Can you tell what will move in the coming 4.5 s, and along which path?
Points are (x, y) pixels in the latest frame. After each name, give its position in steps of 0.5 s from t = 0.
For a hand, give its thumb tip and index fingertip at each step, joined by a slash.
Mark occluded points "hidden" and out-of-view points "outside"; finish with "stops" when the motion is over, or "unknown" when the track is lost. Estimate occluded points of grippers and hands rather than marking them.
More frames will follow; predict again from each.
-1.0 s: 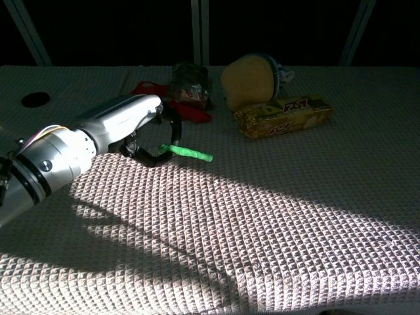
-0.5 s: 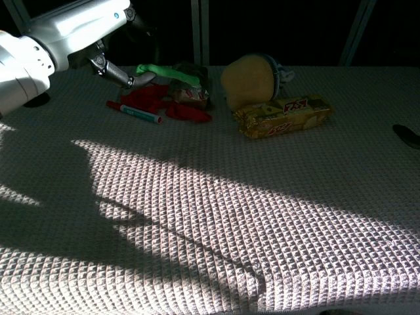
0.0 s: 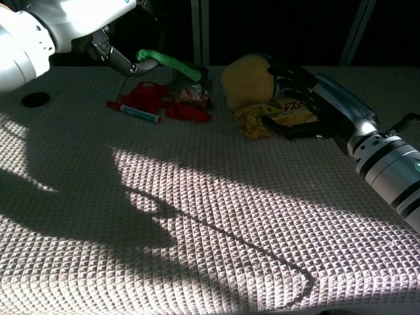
green modelling clay stick: (170, 63) (178, 75) (180, 77) (177, 78) (176, 81) (176, 83) (176, 85) (177, 84) (174, 71) (169, 58)
left robot hand: (156, 62)/(159, 51) (164, 75)/(168, 64) (167, 77)/(172, 65) (163, 79)/(167, 67) (163, 80)/(167, 68) (164, 82)/(168, 69) (165, 84)/(168, 72) (166, 83)/(169, 71) (165, 72)/(167, 61) (163, 61)/(165, 49)
right robot hand: (264, 119)/(269, 70) (209, 104)/(204, 75) (186, 102)/(189, 75) (199, 96)/(196, 81) (200, 98)/(195, 86) (198, 100)/(192, 90) (197, 102)/(193, 91) (200, 100)/(197, 89) (212, 87)/(211, 77) (223, 73)/(224, 64)

